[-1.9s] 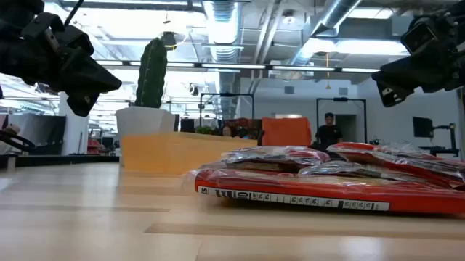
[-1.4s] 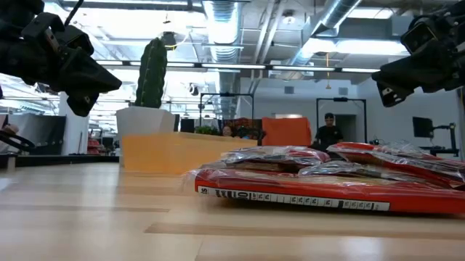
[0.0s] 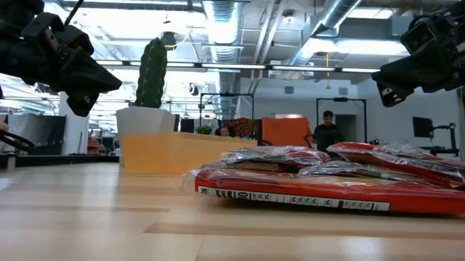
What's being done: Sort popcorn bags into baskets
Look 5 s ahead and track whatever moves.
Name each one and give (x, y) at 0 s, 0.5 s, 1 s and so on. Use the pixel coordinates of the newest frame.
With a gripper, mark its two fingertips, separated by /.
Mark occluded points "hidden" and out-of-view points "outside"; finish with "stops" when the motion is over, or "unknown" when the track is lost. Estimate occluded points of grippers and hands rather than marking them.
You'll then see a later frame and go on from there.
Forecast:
red wrapped popcorn bag: (276, 157) (276, 157) (276, 157) (276, 157) (276, 157) (276, 157) (276, 157) (276, 157) (276, 157) (276, 157) (289, 156)
robot's left gripper: (121, 77)/(121, 77) (122, 74)/(122, 74) (130, 68)/(130, 68) (129, 29)/(128, 25) outside outside outside (219, 4)/outside (227, 96)/(253, 66) (236, 139)/(266, 115) (254, 154)/(282, 129)
robot's right gripper: (382, 74)/(372, 81) (382, 74)/(372, 81) (382, 74)/(372, 81) (382, 74)/(372, 81) (381, 65)/(372, 74) (378, 62)/(374, 75) outside (412, 76)/(412, 82) (398, 104)/(402, 113) (382, 103)/(389, 112) (380, 104)/(386, 112)

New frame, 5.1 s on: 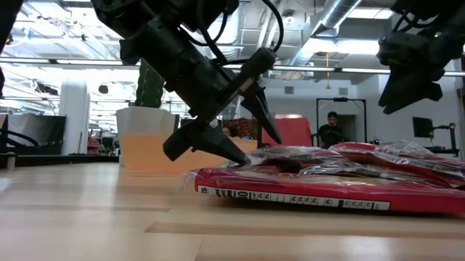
red wrapped popcorn bag: (292, 156) (292, 156) (292, 156) (292, 156) (290, 155) (285, 151) (306, 138) (289, 125) (249, 111) (224, 111) (223, 132)
red wrapped popcorn bag: (371, 174) (371, 174) (371, 174) (371, 174) (371, 174) (372, 174) (377, 175) (382, 175) (386, 175) stops
red wrapped popcorn bag: (403, 162) (403, 162) (403, 162) (403, 162) (403, 162) (405, 162) (411, 161) (419, 161) (428, 160) (433, 159) (433, 159)
robot's left gripper: (255, 153)/(280, 130) (265, 144)/(285, 123) (266, 143)/(288, 121) (268, 140)/(284, 124) (264, 145)/(288, 121) (269, 142)/(285, 126) (283, 128)/(283, 128) (310, 59)/(310, 59) (244, 48)/(244, 48) (211, 88)/(211, 88) (211, 98)/(211, 98)
robot's right gripper: (378, 107)/(384, 114) (351, 135)/(355, 138) (314, 141)/(317, 147) (332, 145)/(335, 148) (337, 176)/(340, 176) (310, 155)/(313, 156) (314, 130)/(316, 132) (340, 78)/(342, 82) (347, 78)/(349, 81) (345, 85)/(347, 87) (344, 85)/(347, 88)

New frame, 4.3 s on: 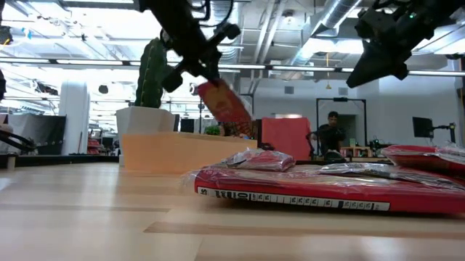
red wrapped popcorn bag: (225, 103) (223, 124) (222, 144) (222, 161) stops
red wrapped popcorn bag: (257, 161) (257, 161) (257, 161) (259, 161) (268, 161) (277, 162) (291, 160) (314, 157) (319, 96) (245, 84) (178, 107)
red wrapped popcorn bag: (280, 174) (280, 174) (280, 174) (281, 174) (284, 175) (288, 175) (295, 176) (307, 176) stops
red wrapped popcorn bag: (333, 193) (333, 193) (333, 193) (333, 193) (333, 193) (333, 193) (335, 194) (342, 195) stops
red wrapped popcorn bag: (389, 175) (389, 175) (389, 175) (389, 175) (389, 175) (389, 175) (391, 175) (397, 175) stops
red wrapped popcorn bag: (433, 159) (433, 159) (433, 159) (433, 159) (433, 159) (433, 159) (436, 159) (443, 159) stops
robot's left gripper: (220, 78)/(220, 78) (210, 92)/(210, 92) (216, 108)/(217, 107) (227, 106)/(240, 94) (222, 107)/(244, 89) (214, 165)/(240, 150) (255, 167)/(269, 156) (280, 150)/(280, 149) (292, 83)/(292, 83) (226, 59)/(226, 59) (175, 92)/(175, 92)
robot's right gripper: (346, 83)/(348, 85) (344, 85)/(347, 88) (344, 85)/(347, 87) (346, 87)/(348, 89) (362, 122)/(363, 125) (348, 143)/(349, 145) (332, 175)/(333, 178) (337, 169)/(338, 173) (338, 121)/(338, 125) (320, 96)/(322, 101) (315, 105)/(317, 108)

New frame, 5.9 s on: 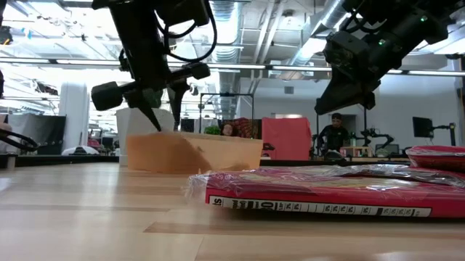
red wrapped popcorn bag: (176, 154) (183, 163) stops
red wrapped popcorn bag: (309, 176) (309, 176) (309, 176) (309, 176) (287, 175) (283, 176) (276, 177) (251, 178) (262, 179) (272, 180) (273, 178)
red wrapped popcorn bag: (343, 196) (343, 196) (343, 196) (343, 196) (343, 196) (343, 196) (344, 198) (349, 207) (351, 214) (353, 221) (356, 225)
red wrapped popcorn bag: (398, 175) (398, 175) (398, 175) (398, 175) (398, 175) (398, 175) (398, 175) (400, 176) (405, 177) (409, 178) (417, 181)
robot's left gripper: (167, 122)/(182, 116) (170, 96)/(196, 83) (232, 63)/(254, 36) (263, 118)/(290, 90) (255, 142)/(285, 117) (245, 122)/(280, 98) (225, 84)/(261, 62) (171, 92)/(210, 78) (207, 146)/(245, 138) (235, 174)/(273, 166) (261, 176)/(298, 161)
robot's right gripper: (314, 109)/(316, 112) (315, 109)/(317, 112) (347, 128)/(348, 130) (363, 155)/(364, 157) (352, 180)/(352, 180) (339, 147)/(336, 148) (321, 163)/(321, 163) (315, 171)/(310, 171) (332, 116)/(327, 119) (370, 135)/(363, 136) (347, 192)/(341, 191)

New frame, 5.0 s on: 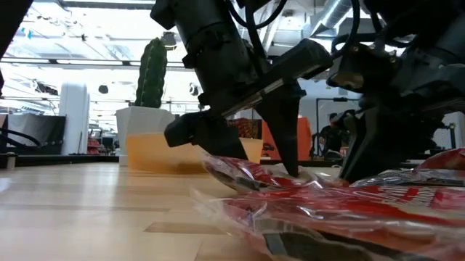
red wrapped popcorn bag: (272, 178) (280, 174) (291, 132) (255, 73) (235, 99) (222, 127) (222, 156) stops
red wrapped popcorn bag: (356, 225) (363, 226) (381, 231) stops
red wrapped popcorn bag: (417, 181) (419, 179) (430, 173) (413, 183) stops
robot's left gripper: (261, 175)/(298, 161) (273, 171)/(286, 165) (285, 108)/(286, 108) (232, 55)/(233, 55) (214, 80)/(214, 80) (214, 109)/(215, 109) (212, 125)/(222, 122) (241, 76)/(261, 64) outside outside outside
robot's right gripper: (349, 191)/(343, 190) (343, 170)/(338, 169) (360, 108)/(356, 109) (351, 74)/(349, 76) (344, 72)/(343, 75) (347, 75)/(347, 77) (346, 77)/(346, 79) (403, 121)/(403, 120) (441, 138)/(444, 136) (459, 169)/(461, 164) (393, 174)/(395, 170)

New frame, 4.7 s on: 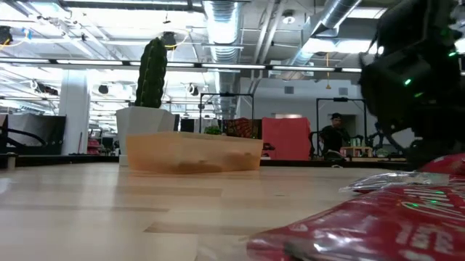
red wrapped popcorn bag: (413, 183) (408, 183) (408, 183) (414, 182) (420, 181) (420, 181) (420, 181) (420, 181) (420, 181) (420, 181) (427, 182)
red wrapped popcorn bag: hidden (396, 176) (396, 176) (345, 177) (294, 178) (287, 178) (281, 178) (263, 177) (245, 177) (275, 181) (316, 179)
robot's left gripper: outside outside outside outside outside (181, 41)/(210, 4) (193, 137)/(227, 113) (207, 169)/(242, 148) (224, 167)/(257, 145) (230, 169)/(264, 146) (262, 190)/(295, 163)
robot's right gripper: (457, 183)/(458, 179) (309, 145)/(311, 145) (367, 126)/(368, 125) (380, 181)/(381, 181) (287, 134)/(286, 135) (328, 138)/(329, 139) (339, 190)/(340, 189) (309, 183)/(309, 183) (321, 161)/(320, 161) (291, 167)/(291, 167) (293, 168)/(294, 168)

